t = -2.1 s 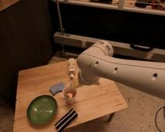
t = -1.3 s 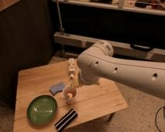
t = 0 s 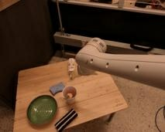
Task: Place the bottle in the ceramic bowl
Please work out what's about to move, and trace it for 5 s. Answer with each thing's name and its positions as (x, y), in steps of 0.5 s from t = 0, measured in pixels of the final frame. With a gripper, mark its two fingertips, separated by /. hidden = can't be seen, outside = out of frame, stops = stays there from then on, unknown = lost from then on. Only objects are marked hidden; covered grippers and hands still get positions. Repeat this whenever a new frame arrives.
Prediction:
robot's right gripper: (93, 73)/(72, 77) (89, 58)/(71, 62) (79, 52)/(64, 55) (75, 52)/(61, 55) (79, 55)/(65, 57) (82, 59)/(68, 60) (78, 61)/(64, 62) (77, 64)/(63, 67) (76, 67)/(62, 69) (73, 68)/(64, 69) (70, 69)/(68, 69)

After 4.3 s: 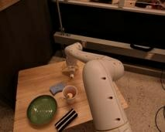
clear plastic bottle with white cap: (72, 68) (71, 68) (71, 69) (68, 67) (60, 67) (47, 77) (40, 91) (40, 97) (40, 103) (40, 106) (42, 107)
robot's right gripper: (74, 67)/(62, 69) (71, 68)/(67, 69) (69, 69)/(69, 69) (65, 68)/(65, 68) (58, 68)/(57, 69) (45, 79)/(44, 80) (39, 94)/(38, 95) (40, 99)/(37, 104) (43, 99)/(35, 113) (42, 101)/(34, 118) (42, 100)/(34, 116)

